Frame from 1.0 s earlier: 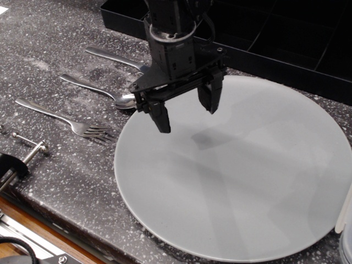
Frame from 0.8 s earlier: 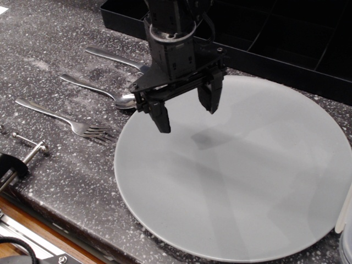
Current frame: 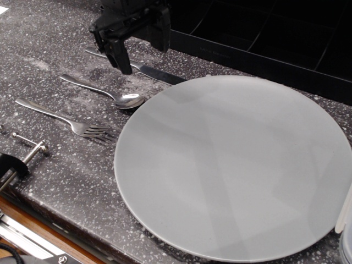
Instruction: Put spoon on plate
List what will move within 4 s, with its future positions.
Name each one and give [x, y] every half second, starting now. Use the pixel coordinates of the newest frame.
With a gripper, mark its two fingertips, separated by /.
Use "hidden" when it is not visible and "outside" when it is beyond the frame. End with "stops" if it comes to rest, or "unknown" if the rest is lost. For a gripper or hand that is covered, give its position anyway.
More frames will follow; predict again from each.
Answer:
metal spoon: [107, 93] [107, 93] [107, 93] [109, 91] [112, 89] [118, 79] [137, 42] [183, 122] [207, 167]
black robot gripper: [128, 74]/[164, 52] [101, 85]/[134, 64] [91, 102]/[120, 82] [97, 97]/[119, 84] [104, 93]/[117, 85] [112, 82]/[119, 79] [130, 46]/[138, 43] [174, 124]/[182, 120] [198, 168]/[206, 164]

